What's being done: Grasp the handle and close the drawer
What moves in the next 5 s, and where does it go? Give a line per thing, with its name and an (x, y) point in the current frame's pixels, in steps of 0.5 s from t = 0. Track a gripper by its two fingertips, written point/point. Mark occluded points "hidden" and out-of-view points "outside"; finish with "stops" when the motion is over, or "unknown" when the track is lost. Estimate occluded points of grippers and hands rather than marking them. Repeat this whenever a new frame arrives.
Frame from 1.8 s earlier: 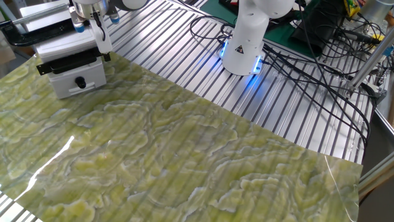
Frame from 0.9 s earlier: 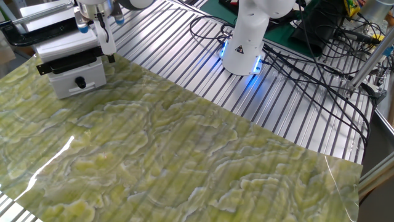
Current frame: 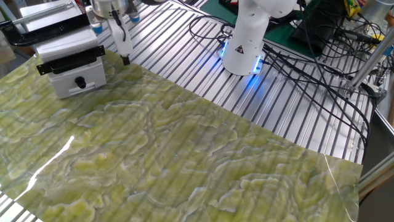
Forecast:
gripper: (118, 44)/(126, 63) (121, 55)/(133, 72) (120, 57)/(133, 74) (121, 58)/(133, 75) (120, 57)/(133, 75) (119, 57)/(133, 75) (116, 58)/(135, 74) (118, 59)/(139, 74) (135, 65)/(155, 81) (147, 71)/(167, 88) (137, 68)/(158, 84)

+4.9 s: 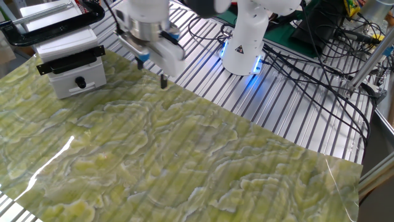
gripper: (140, 69)/(160, 85) (127, 64)/(147, 80) (119, 60)/(138, 76) (119, 60)/(138, 76) (119, 60)/(138, 76) (114, 63)/(114, 63) (128, 69)/(128, 69) (138, 72)/(138, 72) (138, 71)/(138, 71) (140, 73)/(140, 73) (153, 82)/(153, 82)

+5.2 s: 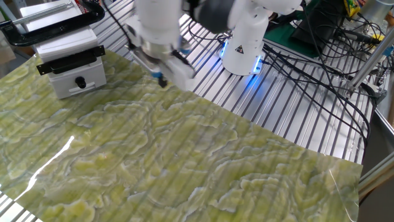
gripper: (161, 84)/(161, 84) (182, 88)/(182, 88) (207, 89)/(207, 89) (218, 96)/(218, 96) (205, 100)/(205, 100) (200, 100)/(200, 100) (196, 99)/(196, 99) (195, 99)/(195, 99) (186, 103)/(186, 103) (183, 109)/(183, 109) (181, 109)/(181, 109)

